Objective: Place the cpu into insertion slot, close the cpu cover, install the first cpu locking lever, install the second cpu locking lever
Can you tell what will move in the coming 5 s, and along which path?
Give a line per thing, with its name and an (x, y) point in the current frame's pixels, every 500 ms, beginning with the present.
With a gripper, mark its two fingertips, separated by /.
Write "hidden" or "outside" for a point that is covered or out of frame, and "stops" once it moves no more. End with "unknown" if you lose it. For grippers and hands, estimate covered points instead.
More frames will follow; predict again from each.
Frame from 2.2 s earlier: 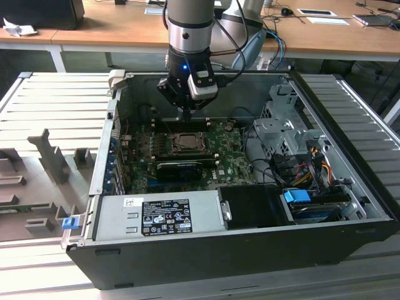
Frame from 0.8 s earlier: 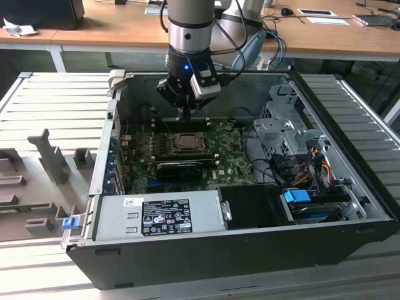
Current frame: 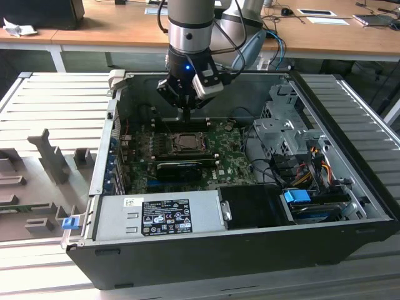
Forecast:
gripper: (188, 126)/(187, 126) (187, 126)/(187, 126) (187, 126)/(187, 126) (187, 126)/(187, 126) (183, 126)/(183, 126) (176, 127)/(176, 127) (170, 127)/(170, 127) (164, 128)/(164, 128) (159, 129)/(159, 129) (156, 128)/(155, 128) (156, 124)/(155, 124)

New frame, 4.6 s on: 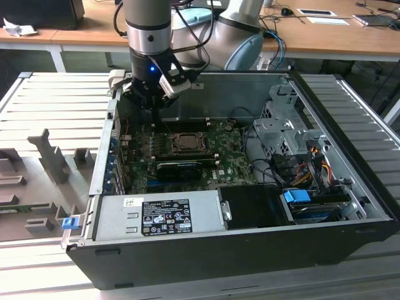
metal cpu locking lever: (167, 126) (171, 127) (175, 127) (179, 127) (183, 127) (185, 127) (185, 127) (185, 127) (185, 128) stops
gripper: (156, 127)/(155, 127) (156, 124)/(155, 124) (162, 123)/(162, 123) (172, 123)/(171, 123) (182, 123)/(182, 123) (185, 122)/(185, 122) (186, 127)/(186, 127) (188, 129)/(188, 129) (189, 129)/(188, 129) (191, 130)/(191, 130) (193, 132)/(192, 132)

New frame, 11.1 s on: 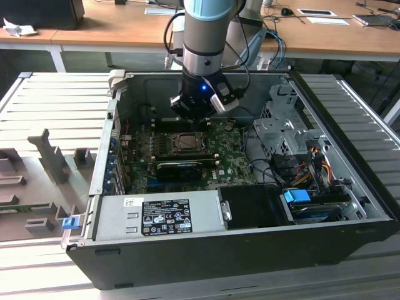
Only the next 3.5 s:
gripper: (196, 133)/(196, 133) (197, 133)/(197, 133) (198, 131)/(197, 131) (199, 140)/(199, 140) (200, 147)/(200, 147) (196, 150)/(196, 150) (190, 153)/(189, 153) (182, 156)/(182, 156)

